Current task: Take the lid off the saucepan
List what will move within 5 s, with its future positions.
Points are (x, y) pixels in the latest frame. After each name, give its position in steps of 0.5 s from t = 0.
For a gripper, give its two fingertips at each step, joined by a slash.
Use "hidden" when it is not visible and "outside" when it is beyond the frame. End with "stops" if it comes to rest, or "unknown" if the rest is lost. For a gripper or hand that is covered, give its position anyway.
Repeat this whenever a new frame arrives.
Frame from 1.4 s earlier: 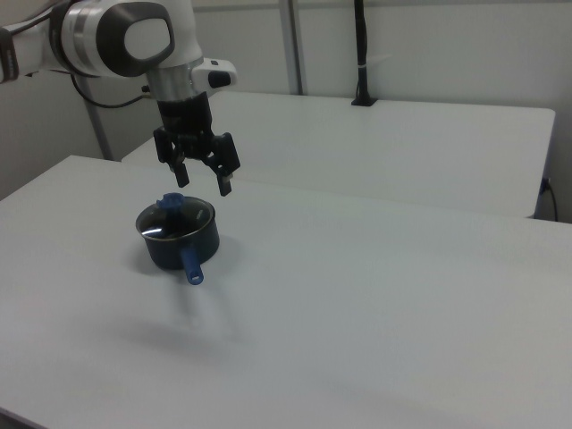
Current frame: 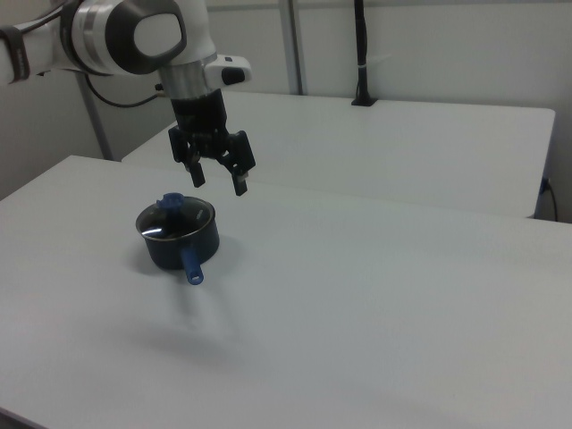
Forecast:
glass lid with blue knob: (175, 216) (175, 216) (175, 216) (175, 216) (175, 216) (182, 213) (194, 207) (205, 202) (247, 226) (278, 255) (296, 275)
gripper: (240, 193)/(201, 186) (219, 187)/(181, 181) (197, 192)/(167, 184) (172, 201)/(143, 194) (184, 201)/(158, 194) (178, 204)/(158, 199) (182, 199)/(164, 195) (202, 187)/(184, 184) (254, 207)/(235, 204) (300, 253)/(281, 248) (305, 262)/(285, 257)

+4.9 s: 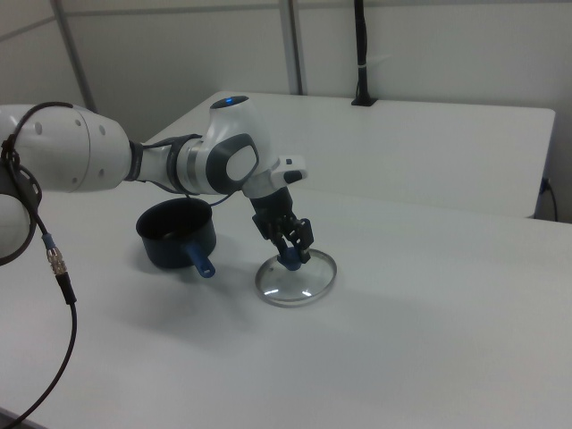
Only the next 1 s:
gripper: (304, 261)/(285, 256) (309, 261)/(280, 253) (267, 199)/(237, 190)

